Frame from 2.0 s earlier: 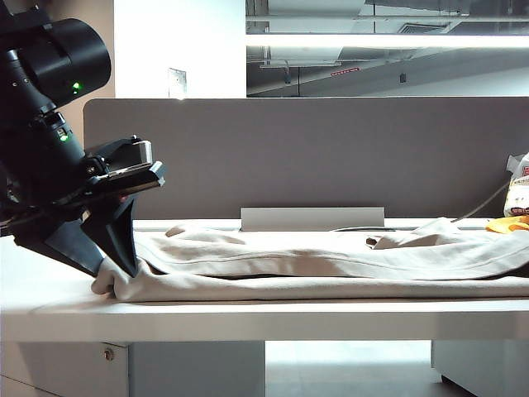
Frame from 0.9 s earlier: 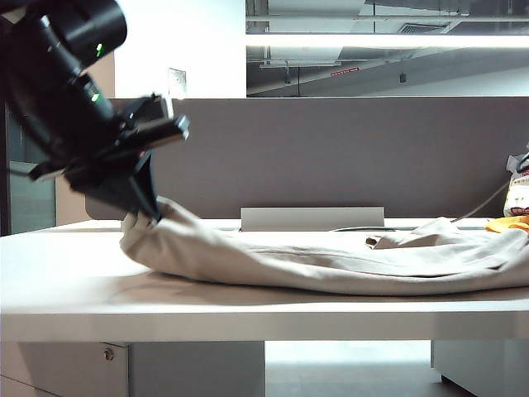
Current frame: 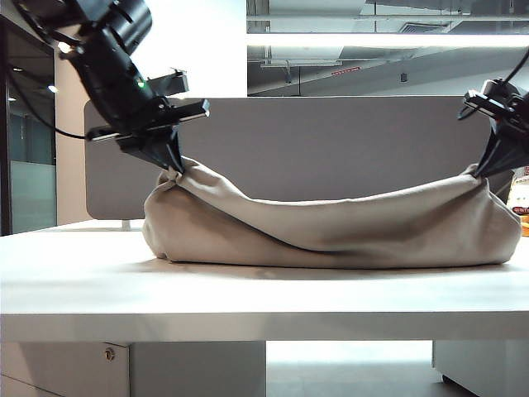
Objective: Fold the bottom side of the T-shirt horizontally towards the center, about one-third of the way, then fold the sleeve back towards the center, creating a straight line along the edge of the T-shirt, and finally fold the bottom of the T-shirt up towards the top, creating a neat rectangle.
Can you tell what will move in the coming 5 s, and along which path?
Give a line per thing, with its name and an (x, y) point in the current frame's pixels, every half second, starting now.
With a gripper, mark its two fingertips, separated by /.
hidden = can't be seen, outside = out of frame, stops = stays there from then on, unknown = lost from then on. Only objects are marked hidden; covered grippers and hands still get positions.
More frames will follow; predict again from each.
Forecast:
beige T-shirt: (333, 225) (326, 215) (327, 219) (326, 233) (326, 239) stops
robot's left gripper: (177, 170)/(180, 170) (168, 170)/(171, 169) (171, 185)/(174, 185) (165, 180)/(187, 180) (162, 182)/(185, 181) (165, 127)/(167, 127) (143, 93)/(145, 93) (93, 65)/(96, 64) (23, 65)/(26, 64) outside outside
robot's right gripper: (477, 175)/(479, 176) (466, 161)/(467, 162) (463, 173)/(465, 173) (455, 175)/(482, 184) (466, 186)/(470, 187) (471, 156)/(472, 156) (482, 105)/(483, 106) (512, 96)/(513, 96) outside outside outside

